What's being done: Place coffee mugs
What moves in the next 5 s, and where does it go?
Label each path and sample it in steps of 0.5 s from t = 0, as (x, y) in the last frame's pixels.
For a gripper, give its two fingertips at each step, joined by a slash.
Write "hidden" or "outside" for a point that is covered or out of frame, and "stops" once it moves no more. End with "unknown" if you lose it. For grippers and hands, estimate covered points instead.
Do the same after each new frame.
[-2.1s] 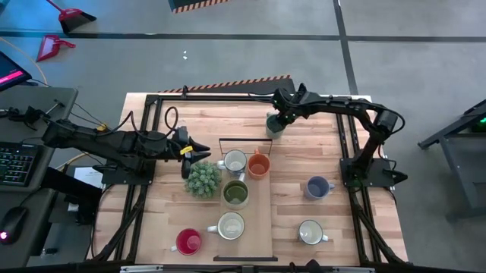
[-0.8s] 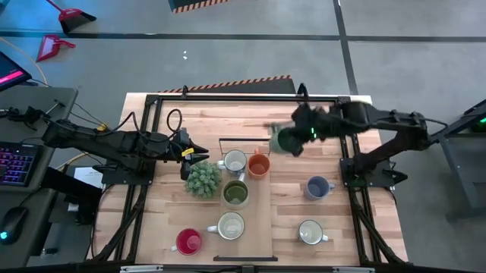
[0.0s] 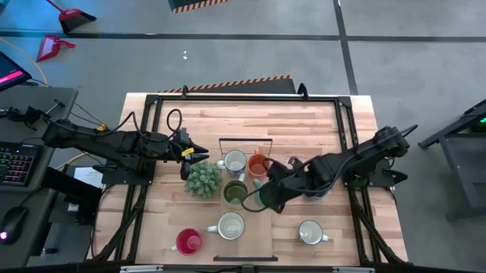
robot's right gripper: (272, 185)/(272, 185) (270, 191)/(270, 191) (269, 187)/(269, 187) (268, 190)/(268, 190) (267, 188)/(267, 188) (266, 189)/(266, 189) (266, 188)/(266, 188) (265, 187)/(266, 185) (264, 187)/(267, 184) (257, 180)/(260, 175) (285, 166)/(288, 162)

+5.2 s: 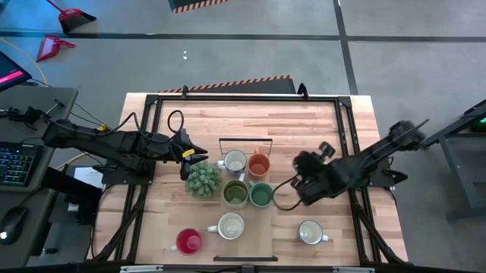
robot's left gripper: (208, 153)/(209, 157) (209, 152)/(209, 156) (210, 157)/(210, 161) (212, 156)/(212, 160) (202, 187)/(200, 190) (187, 208)/(184, 211) (184, 219)/(185, 222) (186, 226)/(187, 228) (184, 227)/(187, 230) (186, 232)/(188, 235) (182, 228)/(186, 231)
robot's right gripper: (298, 161)/(301, 157) (294, 174)/(295, 170) (297, 164)/(297, 160) (299, 166)/(300, 162) (299, 161)/(300, 157) (299, 161)/(301, 157) (299, 161)/(301, 157) (301, 163)/(302, 159) (301, 166)/(302, 163) (302, 170)/(303, 167) (303, 171)/(304, 167)

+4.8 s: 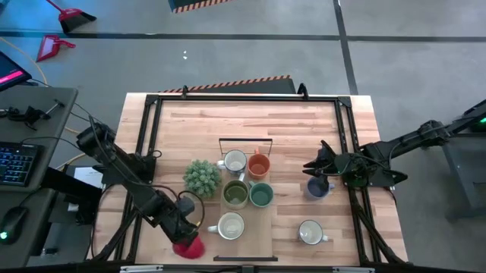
robot's left gripper: (182, 228)/(186, 231) (182, 228)/(185, 231) (182, 225)/(185, 228) (200, 213)/(202, 217) (201, 170)/(203, 175) (180, 147)/(182, 152) (181, 153)/(182, 158) stops
robot's right gripper: (302, 171)/(303, 167) (304, 171)/(304, 167) (304, 171)/(304, 167) (300, 174)/(300, 171) (284, 182)/(283, 177) (245, 200)/(244, 194) (218, 218)/(217, 212) (210, 226)/(209, 220) (231, 232)/(230, 227) (235, 246)/(234, 240) (232, 249)/(231, 246)

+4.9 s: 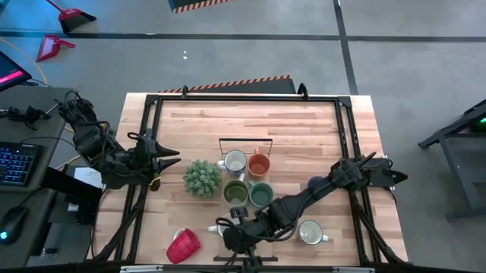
robot's left gripper: (180, 154)/(181, 159) (180, 154)/(181, 159) (180, 154)/(181, 159) (180, 155)/(181, 160) (180, 156)/(181, 161) (180, 157)/(181, 162) (180, 156)/(181, 161) (183, 149)/(184, 154) (201, 161)/(202, 166) (215, 166)/(215, 171) (215, 171)/(214, 175)
robot's right gripper: (232, 247)/(231, 245) (232, 252)/(232, 249) (230, 244)/(230, 242) (229, 245)/(229, 242) (209, 216)/(209, 214) (253, 166)/(253, 164) (289, 149)/(290, 146) (296, 161)/(296, 159) (302, 166)/(301, 164) (300, 156)/(299, 153) (299, 147)/(298, 145)

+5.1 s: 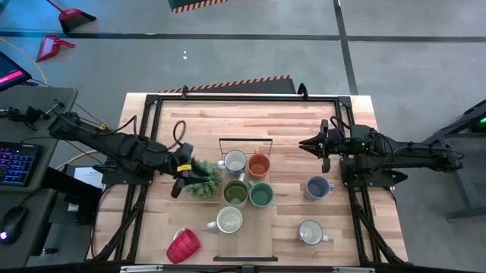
robot's left gripper: (210, 176)/(210, 180) (184, 196)/(184, 200) (185, 217)/(185, 226) (189, 237)/(190, 246) (191, 234)/(190, 243) (190, 231)/(187, 240) (190, 234)/(187, 243) (186, 238)/(183, 246) (179, 239)/(176, 248) (175, 236)/(172, 244) (179, 238)/(176, 245)
robot's right gripper: (298, 146)/(298, 143) (298, 144)/(299, 142) (299, 147)/(299, 145) (300, 154)/(300, 153) stops

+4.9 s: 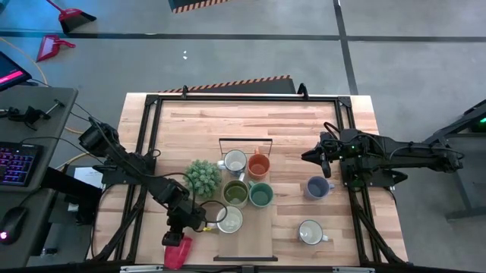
red mug with white handle: (177, 252) (176, 251) (167, 229) (165, 223) (163, 219) (157, 210) (157, 210) (157, 210) (157, 210) (156, 212) (155, 214)
robot's left gripper: (179, 238)/(176, 245) (178, 237)/(177, 241) (182, 231)/(182, 232) (181, 226)/(181, 226) (185, 222)/(185, 224) (180, 216)/(179, 222) (163, 200)/(163, 206) (164, 193)/(164, 201) (160, 197)/(160, 204) (158, 202)/(157, 208) (157, 205)/(156, 212)

